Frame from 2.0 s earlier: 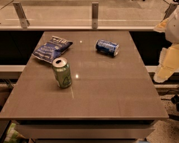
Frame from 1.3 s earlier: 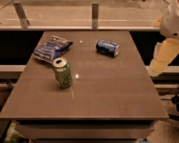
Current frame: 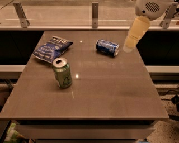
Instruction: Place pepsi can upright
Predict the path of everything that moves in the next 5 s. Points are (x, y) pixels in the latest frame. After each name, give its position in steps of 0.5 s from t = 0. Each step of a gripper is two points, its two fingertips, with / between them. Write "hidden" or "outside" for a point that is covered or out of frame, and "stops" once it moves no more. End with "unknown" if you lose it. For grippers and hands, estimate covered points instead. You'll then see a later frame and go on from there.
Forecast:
robot gripper: (127, 50)/(138, 13) (118, 44)/(130, 11) (111, 41)/(124, 11) (107, 40)/(120, 13) (105, 42)/(117, 17) (101, 45)/(115, 21) (98, 48)/(113, 25) (99, 50)/(114, 29) (100, 52)/(116, 32) (101, 54)/(116, 36) (102, 56)/(115, 40)

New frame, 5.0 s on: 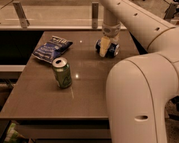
blue pepsi can: (107, 48) (108, 47) (108, 46) (110, 44) (111, 43) (113, 41) (117, 39) (118, 38) (117, 38) (116, 39) (106, 44)
robot gripper: (102, 56)/(115, 40) (104, 54)/(112, 41) (105, 52)/(110, 42) (106, 50)/(111, 41) (107, 49)/(113, 39) (109, 47)/(114, 38) (113, 46)/(117, 36) (114, 46)/(117, 36) (113, 46)/(116, 36) (111, 46)/(115, 36) (101, 49)/(107, 40)

